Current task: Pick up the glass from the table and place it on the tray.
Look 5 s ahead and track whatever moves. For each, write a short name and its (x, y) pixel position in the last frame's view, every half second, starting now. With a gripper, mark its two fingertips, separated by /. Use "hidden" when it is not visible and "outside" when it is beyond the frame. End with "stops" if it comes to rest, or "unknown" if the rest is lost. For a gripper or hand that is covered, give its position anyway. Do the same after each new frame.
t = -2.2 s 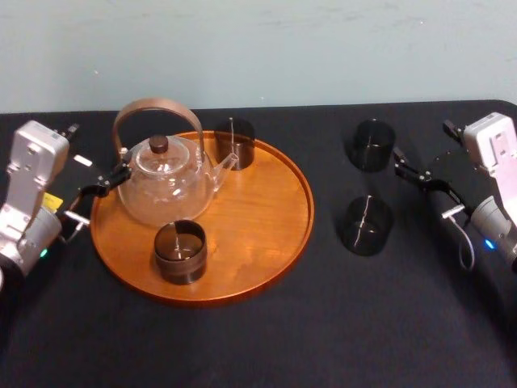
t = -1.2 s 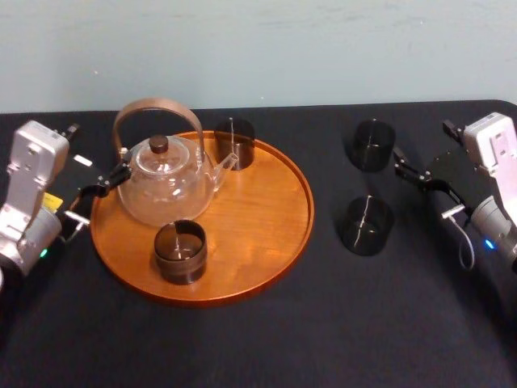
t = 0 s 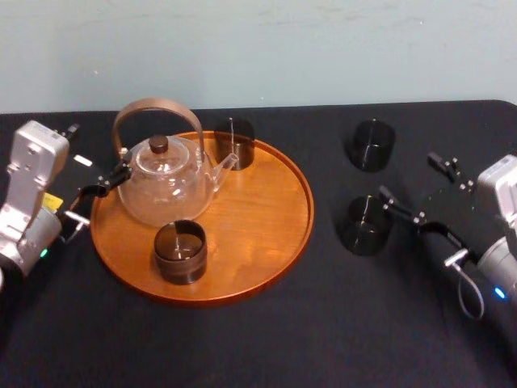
robot's right gripper: (385, 191)/(430, 162) (362, 220)/(405, 189) (357, 230)/(397, 200) (353, 237)/(392, 207) (353, 236)/(393, 207) (361, 229)/(402, 199) (365, 238)/(406, 209) (358, 248)/(398, 220) (360, 251)/(399, 224) (356, 246)/(395, 220) (344, 234)/(382, 209)

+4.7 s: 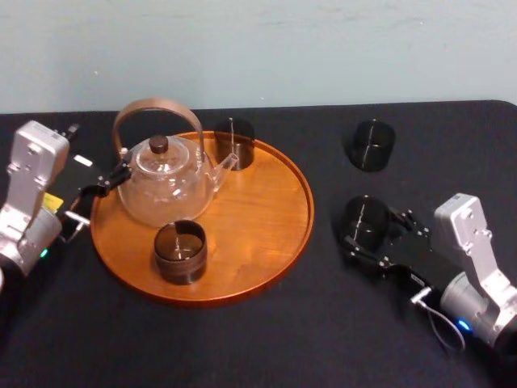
dark tinted glass: (364, 225) (364, 224) (365, 223) (365, 221) (363, 215) (349, 208) (315, 199) (285, 194) (266, 209) (248, 223) (240, 230)
robot's right gripper: (350, 242)/(388, 216) (341, 232)/(378, 207) (344, 231)/(378, 208) (344, 230)/(378, 207) (344, 229)/(378, 206) (336, 213)/(372, 188) (299, 202)/(334, 173) (264, 208)/(298, 177) (240, 227)/(273, 194) (227, 237)/(259, 203) (221, 245)/(251, 210)

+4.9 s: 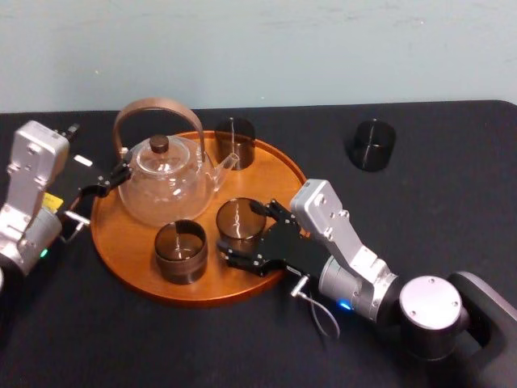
dark tinted glass: (241, 229) (238, 235) (238, 241) stops
robot's right gripper: (221, 243)/(252, 209) (219, 249)/(249, 215) (218, 255)/(248, 221) (218, 256)/(248, 223) (218, 260)/(251, 223) (225, 259)/(257, 222) (249, 268)/(282, 230) (308, 242)/(344, 211) (361, 204)/(402, 182) (376, 183)/(417, 166) (381, 170)/(422, 155)

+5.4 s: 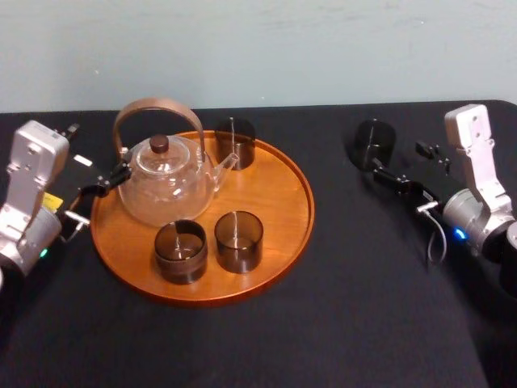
dark tinted glass: (372, 145) (372, 145) (372, 145) (374, 143) (374, 142) (375, 141) (375, 141) (373, 142) (370, 144) (360, 141) (346, 136)
robot's right gripper: (377, 165)/(418, 150) (370, 160)/(410, 145) (363, 151)/(402, 136) (359, 140)/(398, 125) (358, 138)/(397, 124) (360, 137)/(395, 124) (360, 137)/(395, 124) (360, 137)/(395, 124) (355, 143)/(389, 129) (349, 136)/(385, 120) (334, 131)/(370, 113)

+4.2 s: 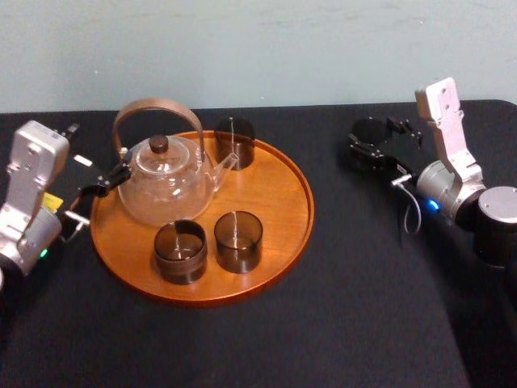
dark tinted glass: (368, 144) (354, 139) (340, 134) (320, 135) (301, 139) (286, 145) (273, 157) (261, 172) (258, 183) stops
robot's right gripper: (353, 140)/(388, 125) (345, 134)/(381, 117) (326, 130)/(362, 111) (304, 132)/(339, 111) (285, 137)/(319, 115) (271, 145)/(304, 122) (257, 157)/(290, 133) (244, 174)/(275, 149) (241, 184)/(272, 159) stops

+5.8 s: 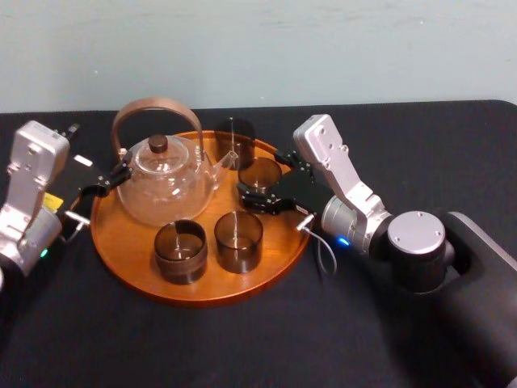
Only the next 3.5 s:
robot's right gripper: (241, 188)/(276, 159) (249, 186)/(284, 158) (262, 193)/(298, 166) (295, 181)/(333, 154) (350, 152)/(393, 131) (390, 137)/(437, 120) stops

